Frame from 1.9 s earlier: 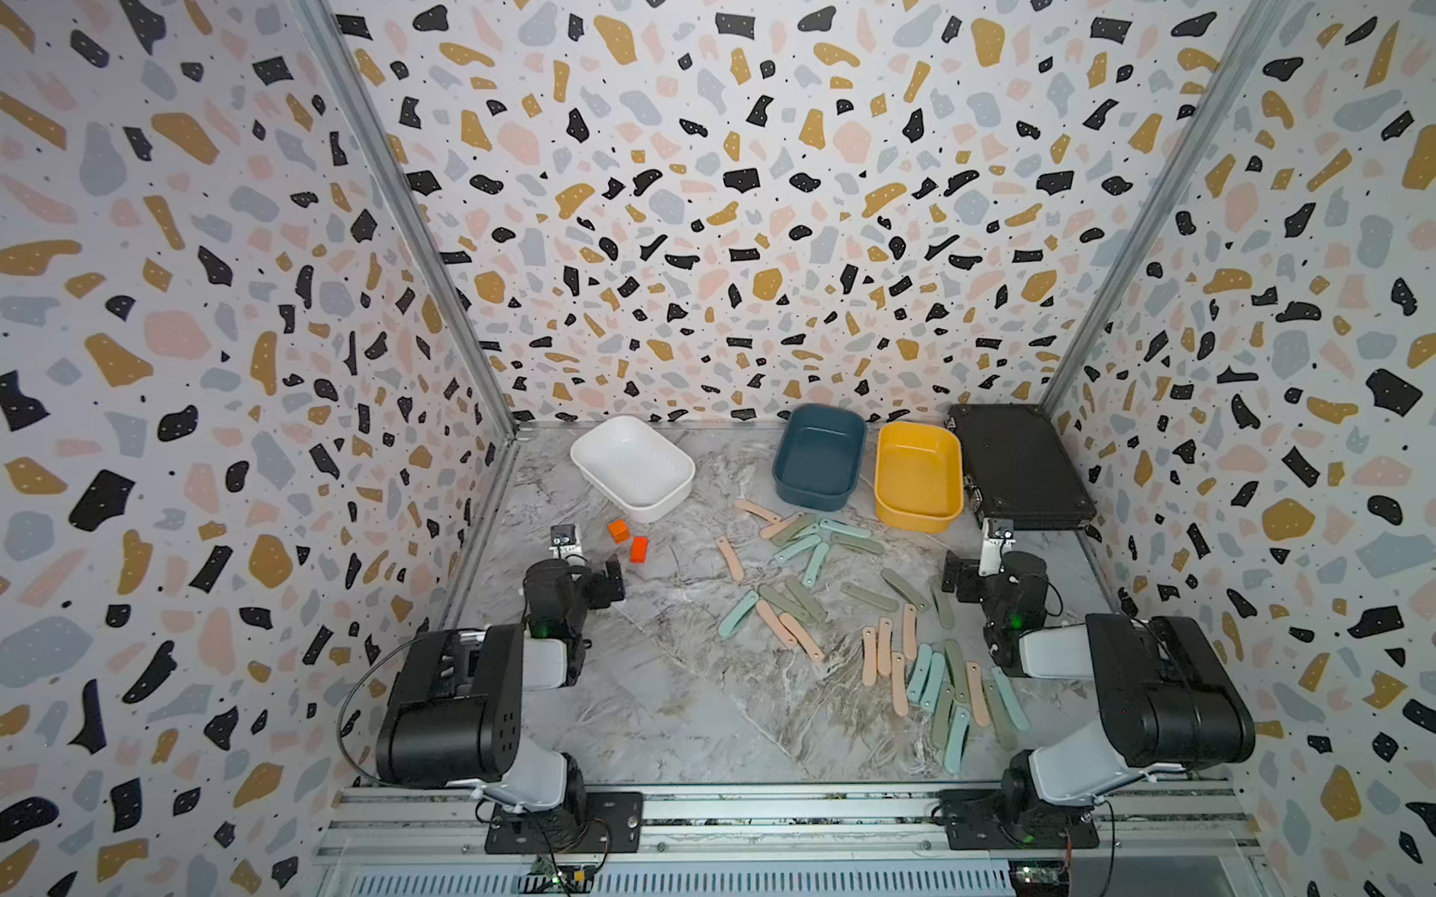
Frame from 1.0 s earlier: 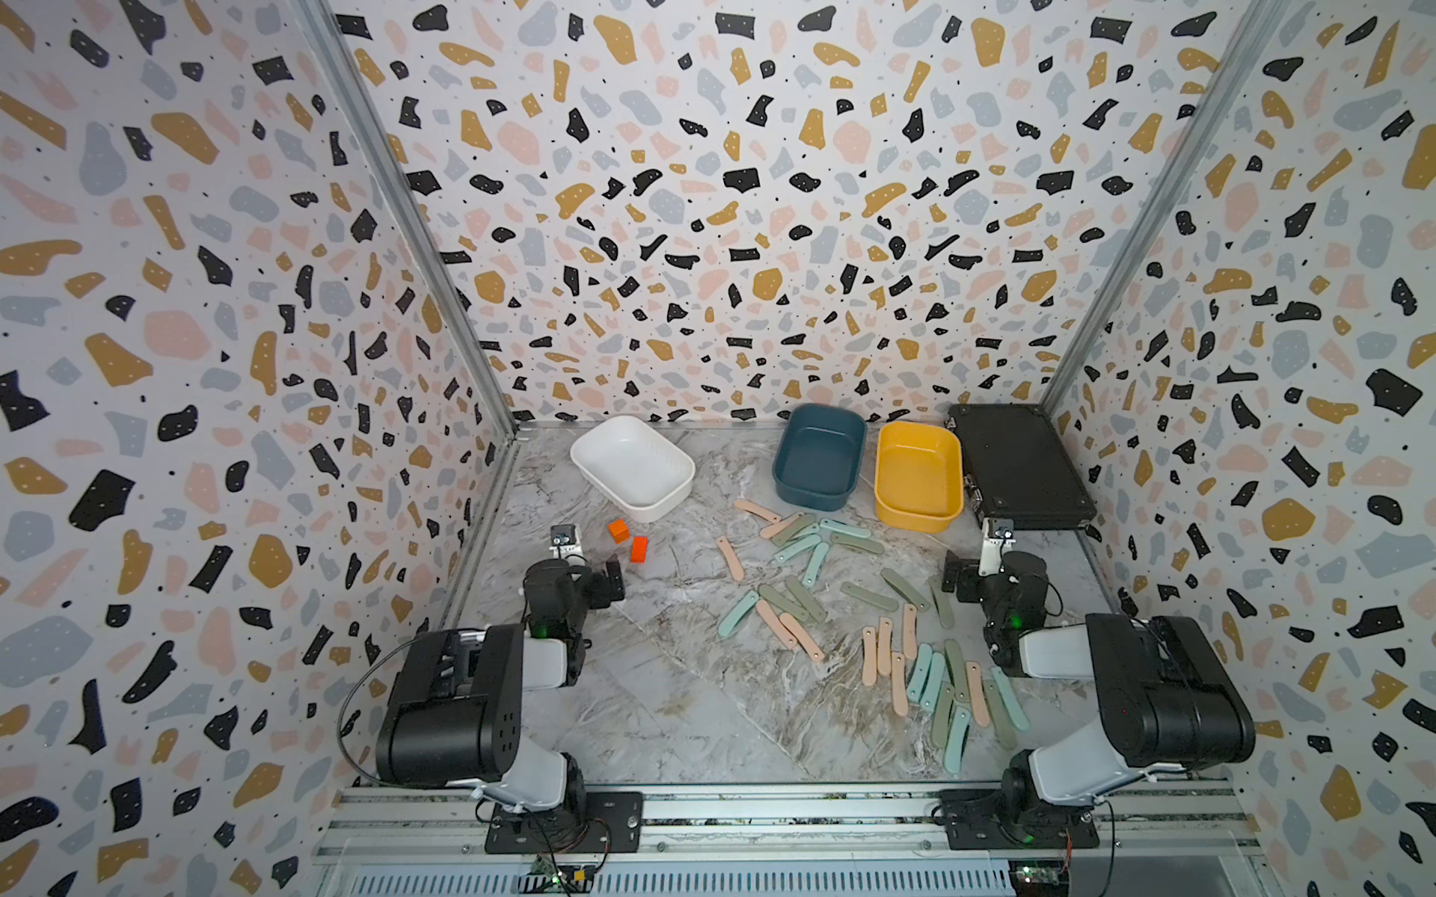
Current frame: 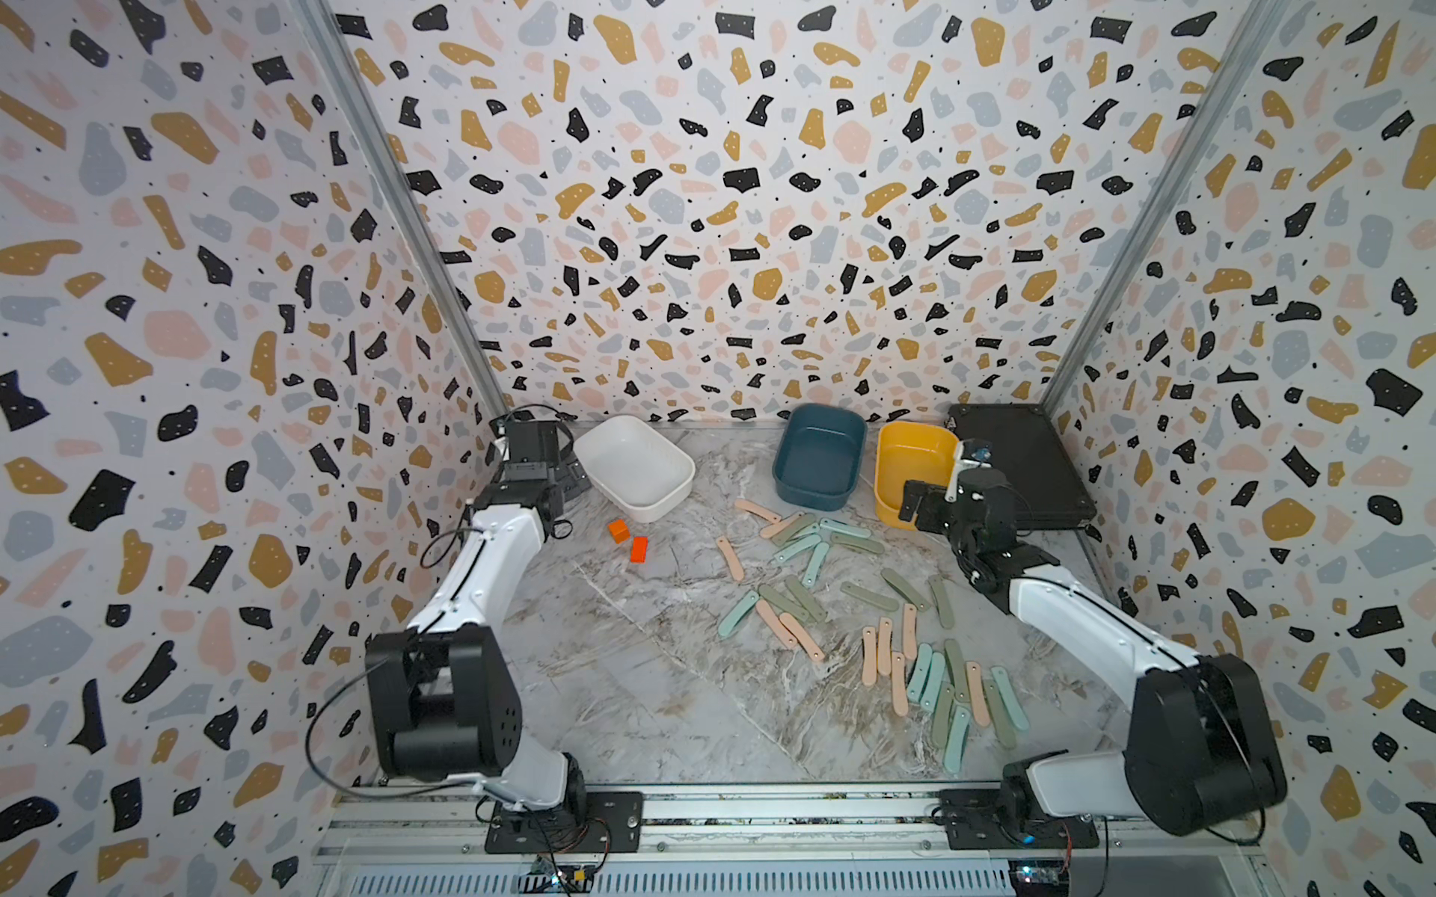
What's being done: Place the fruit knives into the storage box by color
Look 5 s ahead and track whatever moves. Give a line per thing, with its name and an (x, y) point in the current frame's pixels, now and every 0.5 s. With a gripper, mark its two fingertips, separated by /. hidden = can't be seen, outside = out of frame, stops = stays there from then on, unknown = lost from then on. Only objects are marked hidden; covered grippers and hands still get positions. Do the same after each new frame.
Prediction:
white storage box: (633, 466) (633, 466) (633, 466) (642, 466) (663, 476) (678, 479) (687, 473) stops
left gripper: (574, 462)/(581, 484) (599, 453)/(581, 478) (617, 469)/(595, 491) (619, 469)/(599, 489) (632, 467)/(618, 484) (644, 463)/(634, 478) (655, 457)/(649, 472) (664, 455)/(662, 475) (724, 543)/(721, 571) (756, 610)/(745, 637) (747, 604)/(734, 628)
right gripper: (909, 484)/(902, 518) (821, 462)/(821, 487) (812, 478)/(814, 505) (812, 478)/(814, 505) (814, 484)/(816, 511) (808, 488)/(810, 518) (811, 491)/(814, 520) (817, 511)/(821, 540) (832, 603)/(844, 635) (844, 626)/(857, 659) (846, 618)/(859, 652)

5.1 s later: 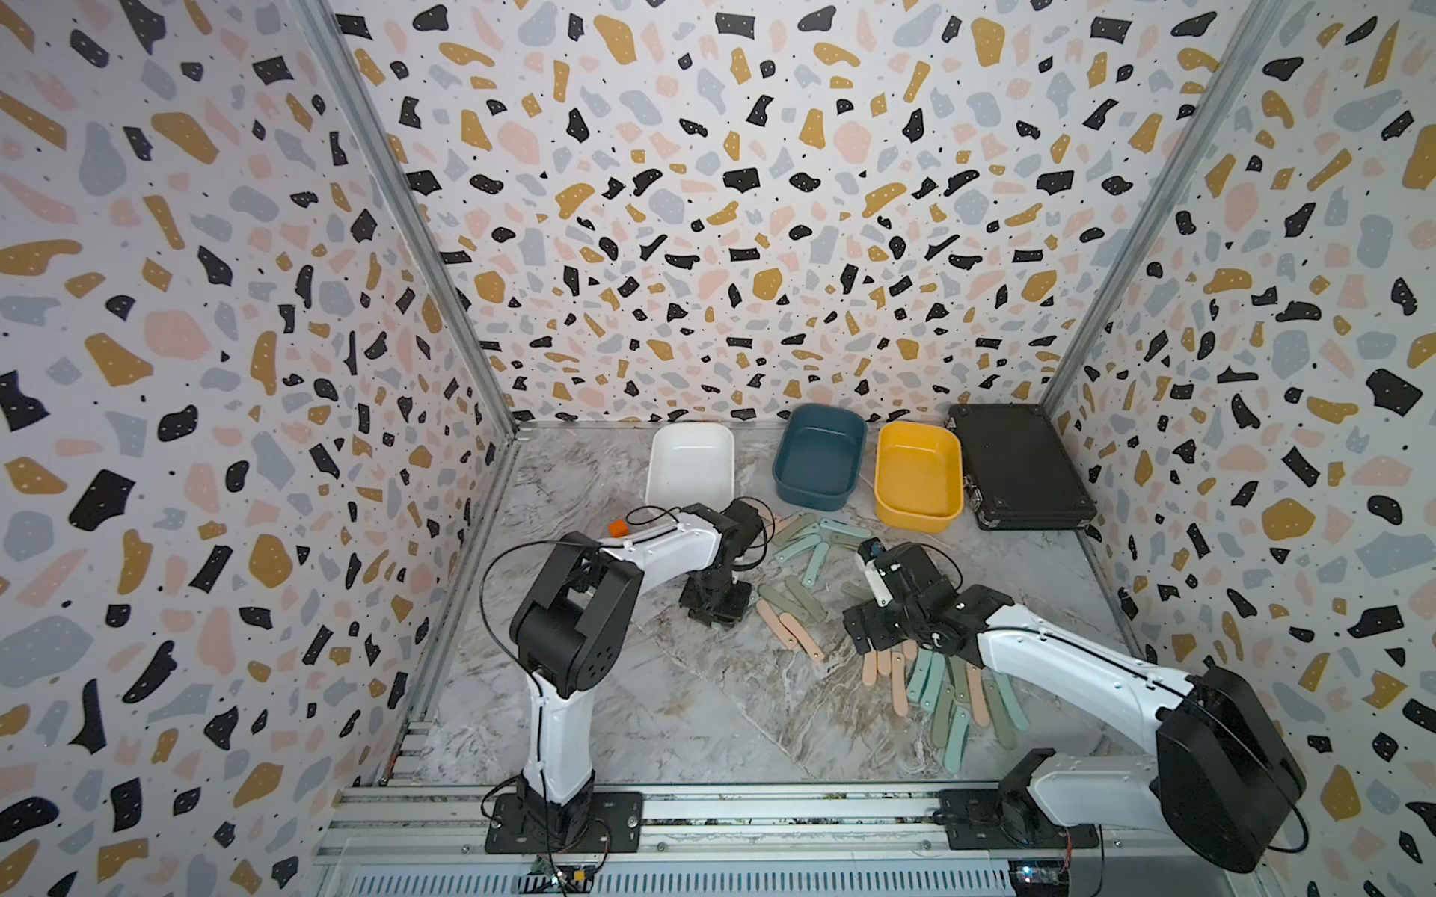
left gripper: (745, 603)/(731, 626) (749, 612)/(738, 635) (745, 608)/(731, 617) (741, 595)/(730, 604) (709, 489)/(695, 495) (707, 485)/(692, 492) (711, 486)/(689, 495) (740, 479)/(735, 505) (738, 525)/(736, 554) (740, 530)/(738, 559) (736, 538)/(733, 568)
right gripper: (846, 617)/(859, 650) (844, 610)/(857, 646) (846, 608)/(857, 644) (846, 608)/(857, 644) (838, 607)/(850, 641) (827, 602)/(840, 635) (830, 603)/(843, 637) (818, 603)/(832, 631) (799, 590)/(812, 614) (797, 589)/(811, 613) (808, 603)/(820, 623)

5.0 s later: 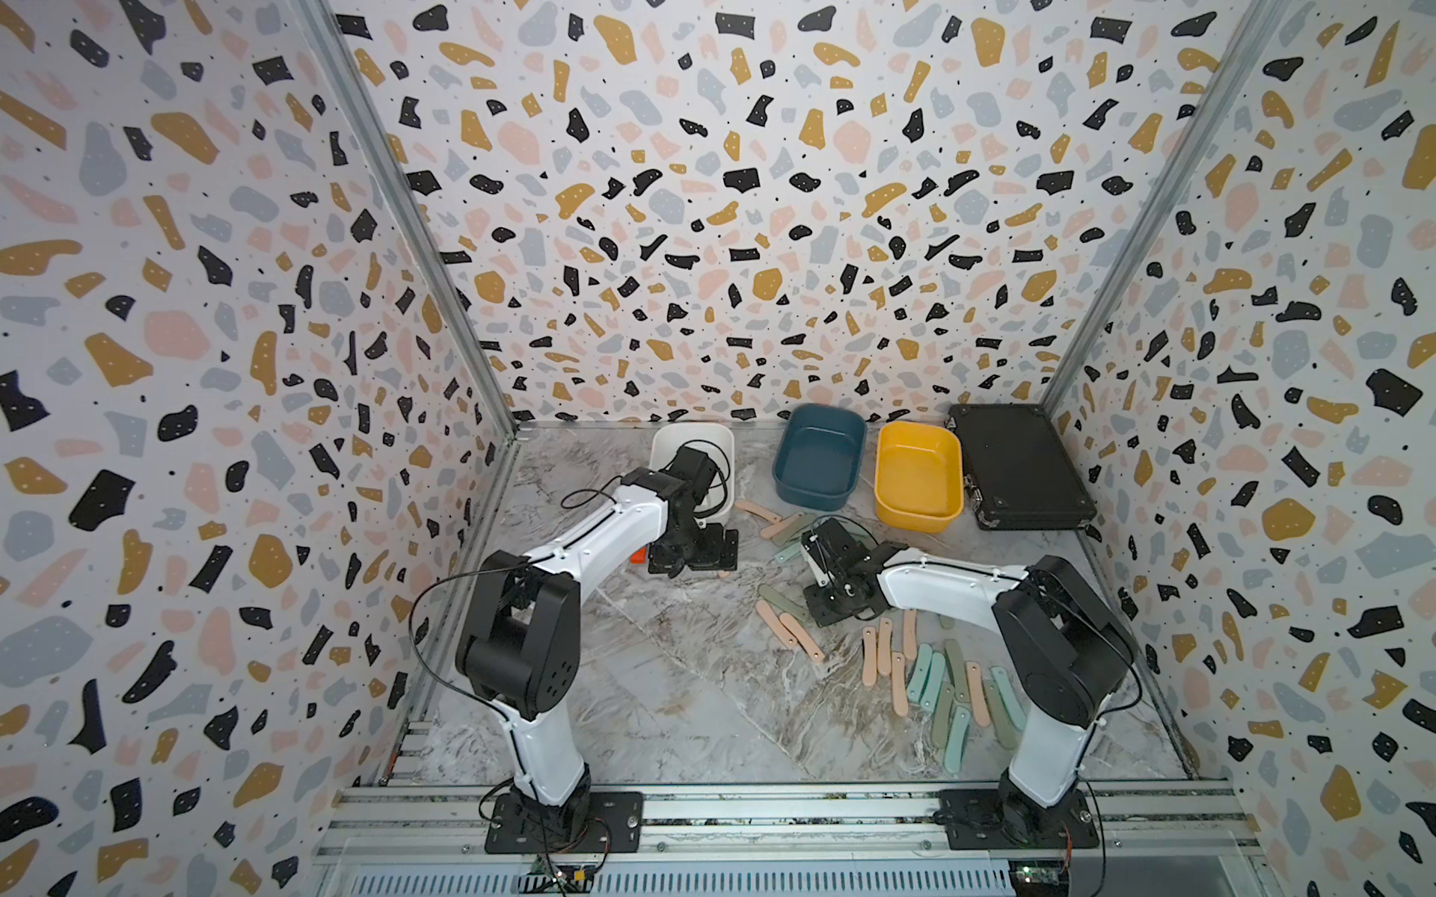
olive green fruit knife: (808, 599) hidden hidden hidden hidden hidden (819, 462) stops
left gripper: (736, 538)/(734, 567) (734, 540)/(731, 571) (734, 542)/(731, 573) (734, 539)/(731, 571) (734, 540)/(731, 571) (734, 547)/(731, 578) (729, 545)/(727, 576) (717, 568)/(716, 599) (718, 597)/(718, 628) stops
right gripper: (808, 603)/(819, 623) (813, 591)/(823, 608) (811, 554)/(821, 568) (815, 487)/(826, 495) (814, 461)/(825, 469) (808, 466)/(825, 475) (816, 443)/(830, 461) (846, 553)/(851, 581) (850, 621)/(857, 651) (855, 653)/(865, 676) (853, 653)/(866, 675)

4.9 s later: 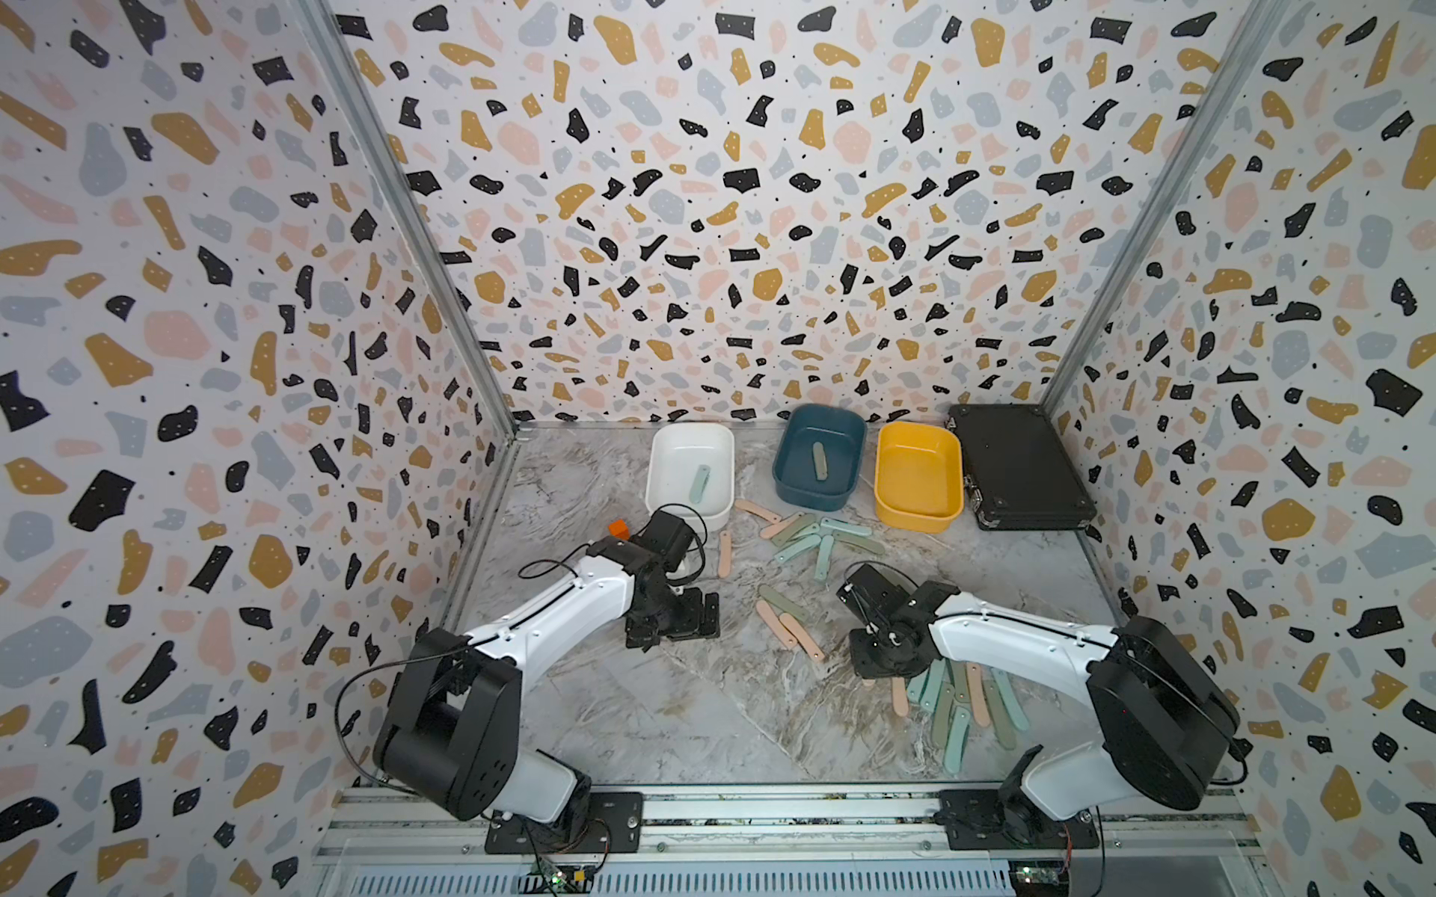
pink fruit knife: hidden (868, 657) (868, 657) (868, 657) hidden hidden hidden hidden hidden (911, 475) (911, 475)
left gripper: (718, 603)/(718, 635) (718, 603)/(718, 635) (718, 603)/(718, 635) (718, 603)/(718, 635) (718, 585)/(718, 617) (736, 549)/(738, 580) (749, 539)/(750, 568) (752, 538)/(752, 569) (743, 567)/(745, 597) (752, 617)/(752, 650) (749, 619)/(749, 653)
right gripper: (853, 653)/(866, 675) (853, 653)/(866, 675) (854, 660)/(870, 671) (857, 662)/(871, 669) (854, 624)/(867, 631) (881, 521)/(895, 528) (901, 483)/(915, 488) (902, 475)/(919, 481) (911, 462)/(918, 484) (893, 588)/(904, 608) (902, 630)/(918, 635)

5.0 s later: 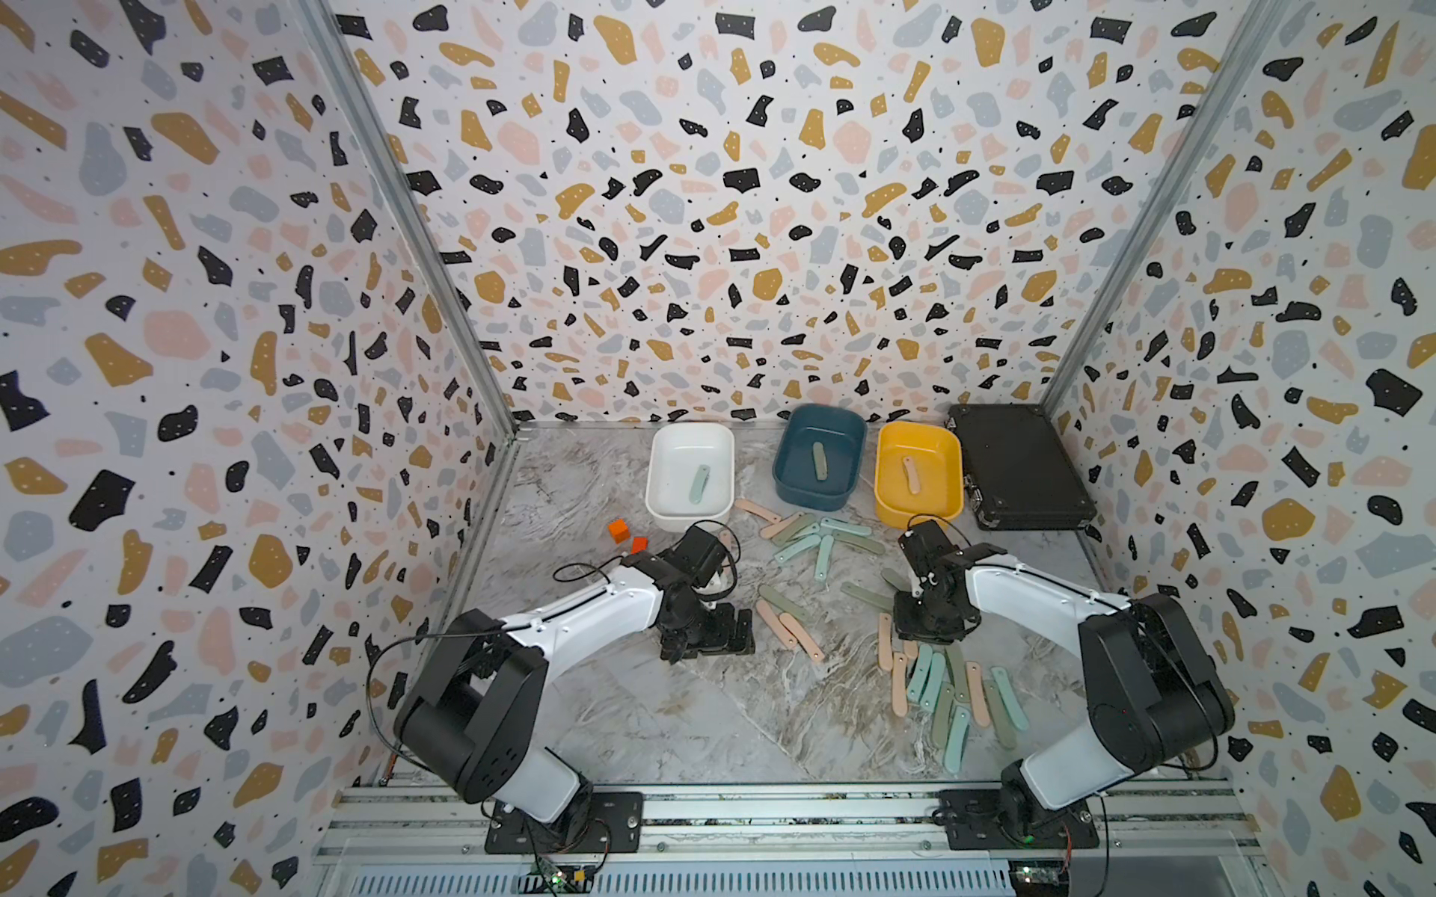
pink fruit knife: (909, 632) hidden hidden hidden hidden hidden (904, 480) stops
left gripper: (749, 619)/(749, 653) (754, 609)/(754, 641) (766, 592)/(766, 623) (772, 585)/(772, 616) (773, 588)/(773, 617) (776, 591)/(775, 619) (783, 595)/(781, 619) (782, 600)/(778, 620) (770, 611)/(758, 624) (769, 608)/(755, 616) (764, 612)/(750, 615)
right gripper: (902, 630)/(918, 635) (905, 609)/(919, 615) (905, 526)/(919, 533) (904, 477)/(915, 489) (904, 478)/(910, 500) (900, 490)/(902, 519) (881, 539)/(880, 568) (872, 557)/(867, 586) stops

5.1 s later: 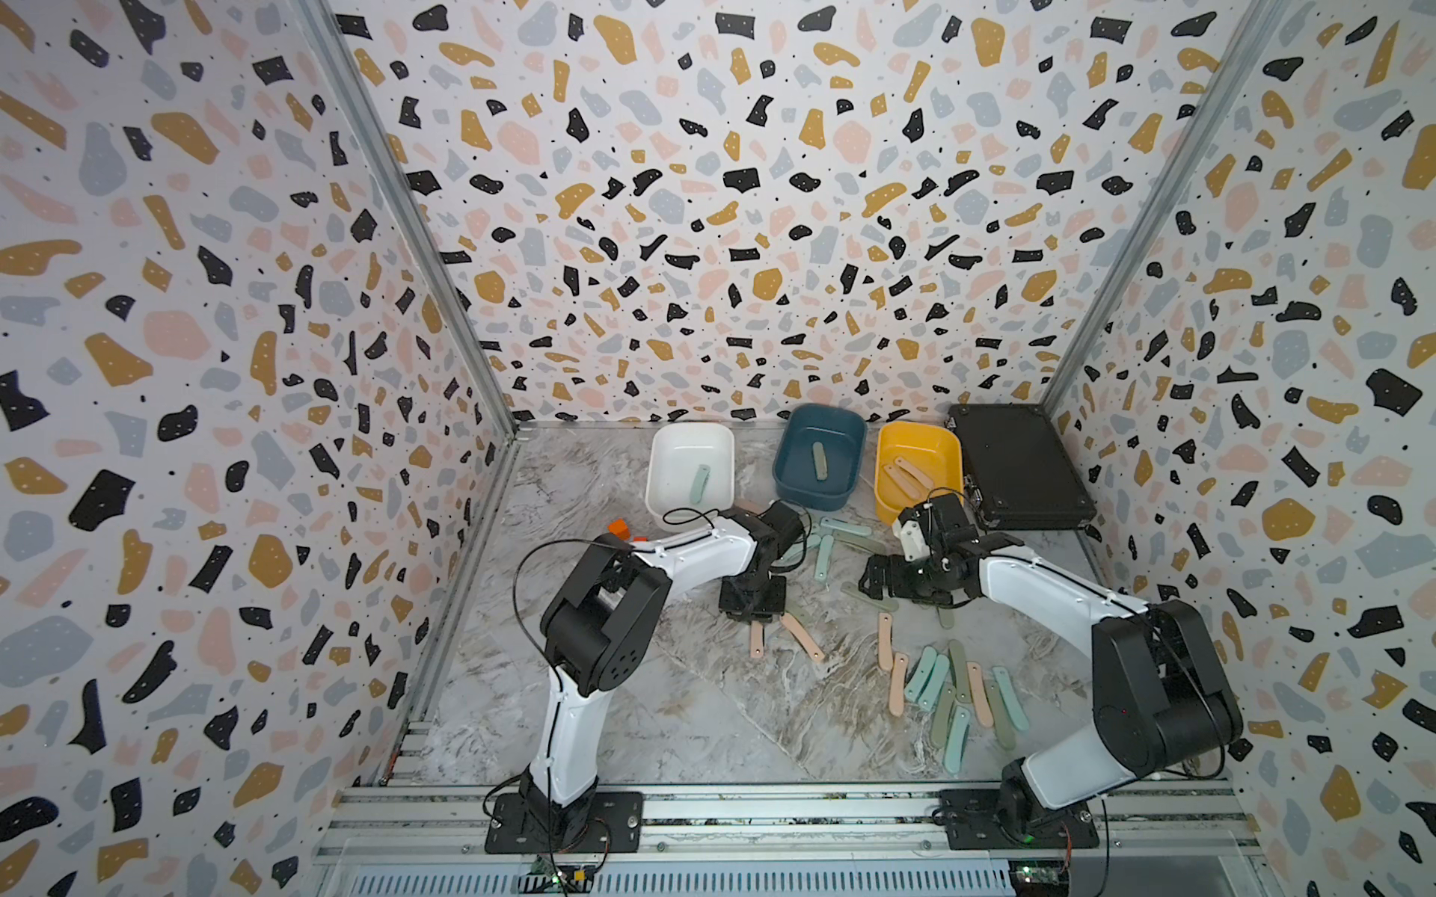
pink fruit knife: (756, 630) (792, 601) (801, 601) (805, 601) hidden hidden (891, 487) stops
pink fruit knife: (803, 637) (803, 637) (803, 637) (803, 637) (803, 637) (803, 637) (803, 637) (801, 640) (798, 642) (804, 635) (839, 593)
left gripper: (763, 612)/(749, 614) (794, 585)/(783, 590) (801, 581)/(790, 588) (809, 561)/(794, 584) (803, 521)/(807, 548) (803, 547)/(805, 575) (803, 572)/(802, 599) (804, 593)/(798, 612) (805, 615)/(793, 624) (812, 624)/(797, 626) (846, 579)/(832, 581)
right gripper: (868, 565)/(862, 594) (832, 581)/(844, 601) (801, 592)/(810, 605) (811, 579)/(819, 588) (875, 477)/(881, 489) (894, 474)/(895, 490) (908, 477)/(906, 497) (906, 508)/(902, 529) (904, 538)/(898, 560) (897, 569)/(893, 591) (874, 599)/(880, 617)

